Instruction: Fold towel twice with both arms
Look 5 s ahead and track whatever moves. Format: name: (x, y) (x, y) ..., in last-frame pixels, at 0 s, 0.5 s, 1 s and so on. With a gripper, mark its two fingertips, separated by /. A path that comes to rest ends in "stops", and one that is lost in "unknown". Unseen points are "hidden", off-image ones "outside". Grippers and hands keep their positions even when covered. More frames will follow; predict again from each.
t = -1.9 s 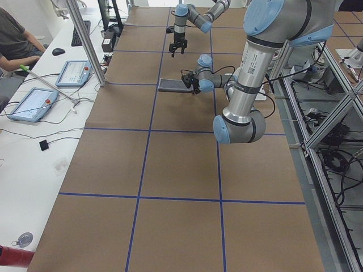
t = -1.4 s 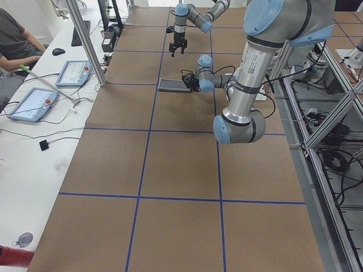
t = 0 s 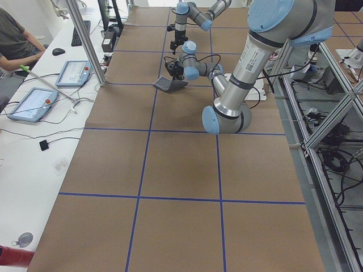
grey towel: (170, 84) (167, 84) (165, 84) stops
robot's left gripper: (174, 79)/(173, 79) (164, 76)/(164, 76) (158, 76)/(158, 76) (154, 77)/(154, 77) (151, 80)/(150, 78) (150, 80)/(144, 69) (151, 83)/(145, 72) (155, 91)/(149, 79) stops
robot's right gripper: (174, 55)/(183, 52) (175, 51)/(183, 48) (174, 50)/(183, 47) (175, 50)/(183, 47) (175, 50)/(183, 47) (175, 52)/(183, 49) (173, 64)/(180, 60) (168, 73)/(173, 69) (165, 77)/(166, 74) (164, 78)/(164, 76) (163, 79)/(164, 77)

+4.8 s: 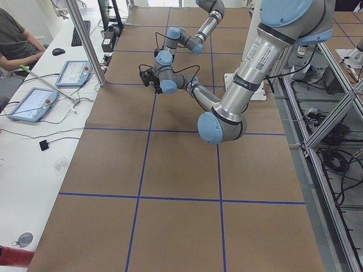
robot's left gripper: (156, 93)/(150, 81) (156, 93)/(150, 81) (156, 93)/(150, 81) (156, 93)/(150, 82) (156, 94)/(150, 83) (156, 94)/(150, 82) (155, 93)/(149, 81) (155, 93)/(149, 81) (158, 89)/(152, 77) (159, 79)/(154, 67) (156, 79)/(151, 66)
robot's right gripper: (164, 79)/(164, 76) (164, 79)/(164, 77) (164, 79)/(164, 78) (164, 78)/(164, 78) (161, 74)/(161, 74) (160, 73)/(160, 73) (161, 74)/(161, 74) (162, 74)/(162, 74) (162, 74)/(162, 74) stops

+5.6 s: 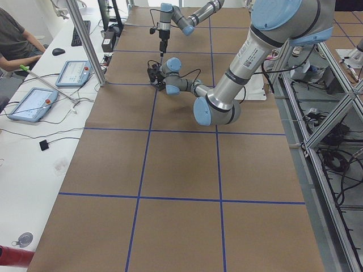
robot's left gripper: (157, 84)/(153, 72) (159, 87)/(155, 75) (159, 87)/(155, 76) (158, 84)/(154, 72) (162, 90)/(157, 77) (167, 112)/(166, 100) (165, 146)/(171, 134) (163, 175)/(168, 156) (165, 193)/(168, 172) (173, 197)/(175, 176) (172, 195)/(173, 174)
robot's right gripper: (162, 57)/(165, 54) (160, 51)/(163, 49) (160, 50)/(163, 48) (160, 47)/(163, 45) (161, 37)/(165, 35) (166, 26)/(168, 22) (172, 17)/(172, 13) (176, 11)/(175, 7) (177, 10)/(177, 5) stops

